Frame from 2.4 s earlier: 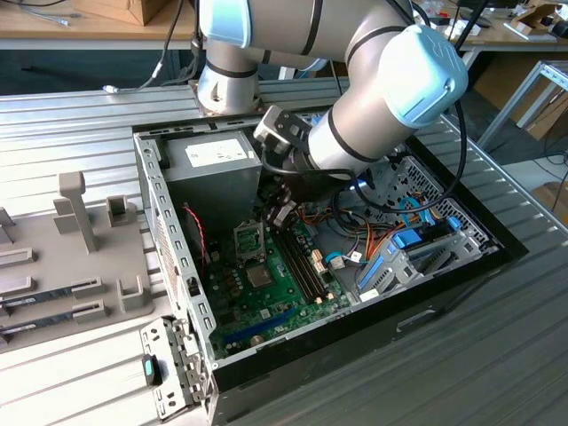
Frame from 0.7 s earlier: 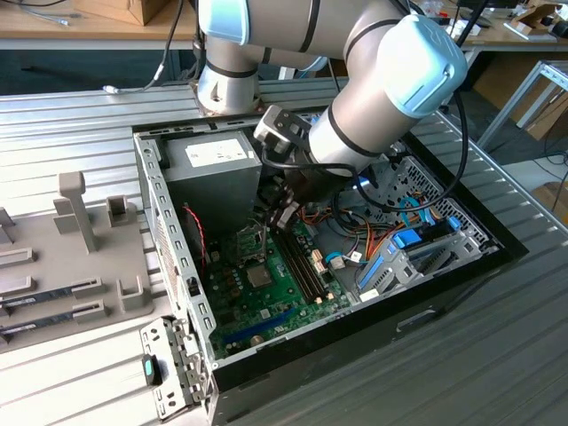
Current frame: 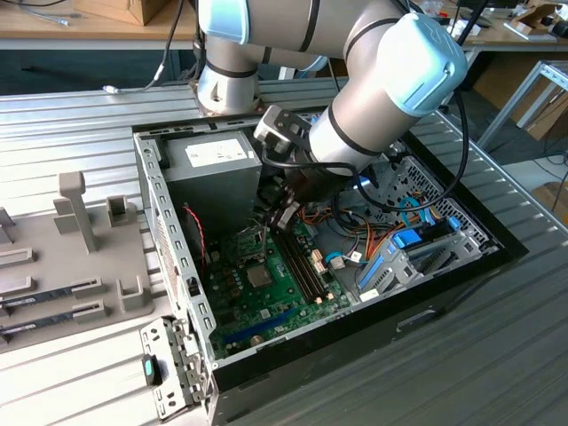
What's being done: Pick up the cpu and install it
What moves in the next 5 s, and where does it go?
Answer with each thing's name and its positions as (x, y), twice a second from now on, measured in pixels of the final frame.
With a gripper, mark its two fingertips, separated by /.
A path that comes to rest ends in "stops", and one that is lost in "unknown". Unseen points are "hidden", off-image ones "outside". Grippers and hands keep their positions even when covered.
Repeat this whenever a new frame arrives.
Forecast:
gripper: (268, 222)/(268, 222) (268, 222)/(268, 223) (269, 224)/(269, 224) (270, 227)/(270, 227) (271, 228)/(271, 228) (272, 229)/(271, 230) (272, 230)/(272, 230) stops

